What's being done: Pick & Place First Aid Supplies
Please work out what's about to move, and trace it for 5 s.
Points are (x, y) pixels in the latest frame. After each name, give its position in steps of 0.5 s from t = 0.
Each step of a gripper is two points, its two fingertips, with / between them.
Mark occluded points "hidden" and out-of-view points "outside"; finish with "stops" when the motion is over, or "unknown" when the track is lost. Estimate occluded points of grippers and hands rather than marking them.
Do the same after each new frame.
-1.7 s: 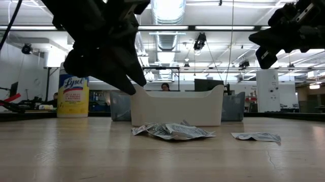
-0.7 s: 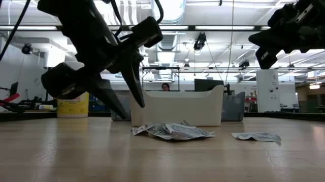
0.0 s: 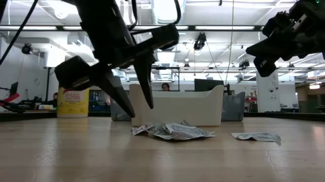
small white sachet: (144, 129) (140, 129) (137, 129) (128, 129) (120, 129) (120, 129) (120, 129) (123, 129) (127, 100) (145, 56) (158, 49)
robot's left gripper: (134, 114)/(150, 108) (131, 133)/(147, 128) (123, 135)/(134, 132) (120, 132)/(129, 130) (122, 122)/(123, 122) (121, 123)/(123, 122) (117, 124)/(126, 122) (117, 136)/(124, 135) (123, 120)/(123, 120) (157, 26)/(157, 26) (154, 51)/(154, 51)

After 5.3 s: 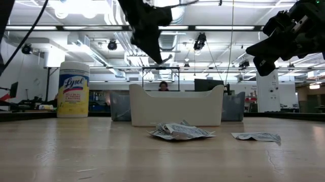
white sachet with red print: (169, 132) (169, 132) (169, 132) (169, 132) (169, 132) (169, 132) (169, 133) (170, 134) (175, 133) (175, 133) (143, 133)
robot's left gripper: (159, 61)/(159, 61) (171, 96)/(171, 96) (170, 114)/(170, 114) (170, 111)/(172, 110) (161, 73)/(166, 67) (169, 73)/(182, 64) (145, 111)/(161, 107) (130, 133)/(145, 132) (145, 123)/(161, 121) (140, 135)/(155, 135) (100, 128)/(113, 132)

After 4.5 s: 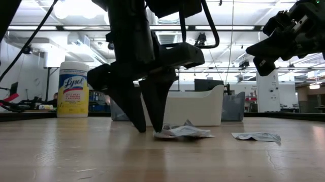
white sachet with red print: (175, 133) (143, 133) (111, 133) (86, 133) (89, 133) (91, 133) (102, 120) (130, 74) (144, 65) (157, 64) (163, 84)
crumpled white printed sachet: (187, 131) (184, 132) (181, 133) stops
robot's left gripper: (140, 135)/(155, 135) (100, 128)/(113, 132) (122, 102)/(136, 102) (109, 109)/(127, 109) (100, 124)/(117, 125) (102, 138)/(113, 139) (117, 128)/(118, 128) (146, 58)/(146, 58) (158, 17)/(158, 17) (162, 59)/(162, 59) (171, 86)/(171, 86)

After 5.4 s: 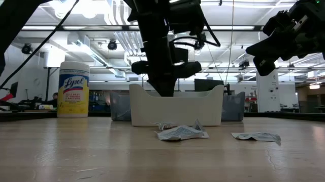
robot's left gripper: (169, 100)/(169, 100) (168, 104)/(168, 104) (162, 108)/(162, 108) (164, 111)/(164, 111) (163, 114)/(164, 114) (169, 107)/(177, 108) (183, 77)/(192, 75) (187, 66)/(199, 60) (186, 67)/(199, 60) (190, 91)/(206, 84) (186, 103)/(204, 96)

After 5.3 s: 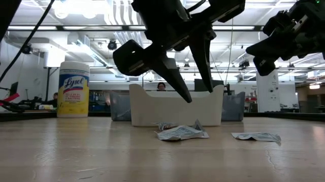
white sachet with bent corner: (193, 132) (193, 132) (193, 132) (192, 132) (192, 132) (192, 132) (193, 131) (194, 131) (194, 131) (231, 89) (240, 46)
robot's left gripper: (188, 100)/(206, 93) (191, 99)/(209, 90) (200, 100)/(216, 92) (192, 119)/(209, 114) (189, 123)/(207, 118) (188, 128)/(206, 124) (184, 134)/(203, 130) (186, 133)/(201, 130) (196, 128)/(196, 128) (227, 85)/(227, 85) (243, 40)/(243, 40)

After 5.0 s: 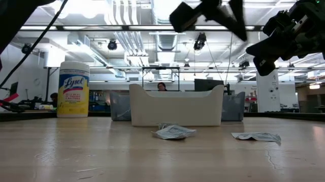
white sachet with bent corner: (240, 46) (192, 66) (178, 76) (174, 83) hidden hidden hidden hidden hidden hidden hidden
robot's left gripper: (243, 40)/(243, 40) (198, 60)/(198, 60) (179, 73)/(179, 73) (173, 84)/(173, 84) (172, 106)/(172, 106) (174, 112)/(174, 112) (173, 111)/(176, 112) (164, 84)/(172, 83) (174, 59)/(189, 53) (201, 80)/(222, 70) (182, 105)/(204, 96)

